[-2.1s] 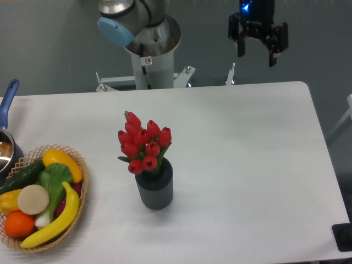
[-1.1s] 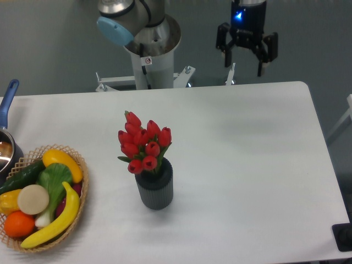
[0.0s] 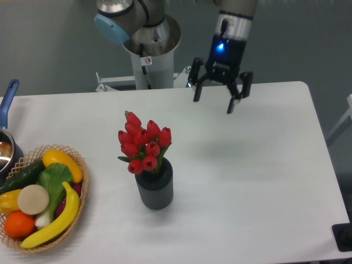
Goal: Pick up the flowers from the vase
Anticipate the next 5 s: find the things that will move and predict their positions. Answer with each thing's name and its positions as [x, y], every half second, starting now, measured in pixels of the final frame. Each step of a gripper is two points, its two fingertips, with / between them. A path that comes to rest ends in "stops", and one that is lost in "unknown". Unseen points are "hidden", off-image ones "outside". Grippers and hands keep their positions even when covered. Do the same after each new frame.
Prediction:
red tulip bouquet: [146, 151] [146, 151] [146, 151] [146, 151] [146, 151] [146, 151] [144, 153] [142, 153] [141, 154] [139, 155] [138, 156]
gripper: [228, 112]/[197, 101] [198, 134]/[172, 118] [180, 147]/[157, 128] [170, 155]/[148, 134] [165, 159]/[143, 137] [159, 163]/[138, 139] [155, 163]/[136, 142] [151, 162]/[136, 146] [150, 161]/[139, 148] stops

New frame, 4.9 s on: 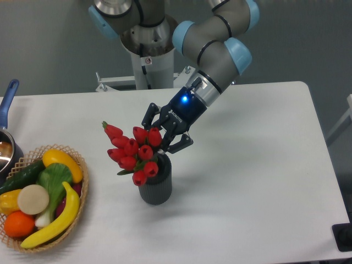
red tulip bouquet: [139, 156] [138, 154] [137, 153] [137, 153] [137, 153] [137, 152] [137, 143] [136, 130] [135, 106] [134, 80] [186, 85]
gripper: [150, 158]/[138, 146] [162, 162]/[139, 138] [165, 164]/[142, 141] [158, 167]/[137, 143] [148, 167]/[134, 150] [148, 165]/[136, 152] [147, 159]/[134, 146] [146, 148]/[132, 133] [149, 132]/[132, 117] [147, 102]/[126, 86] [203, 103]/[181, 92]

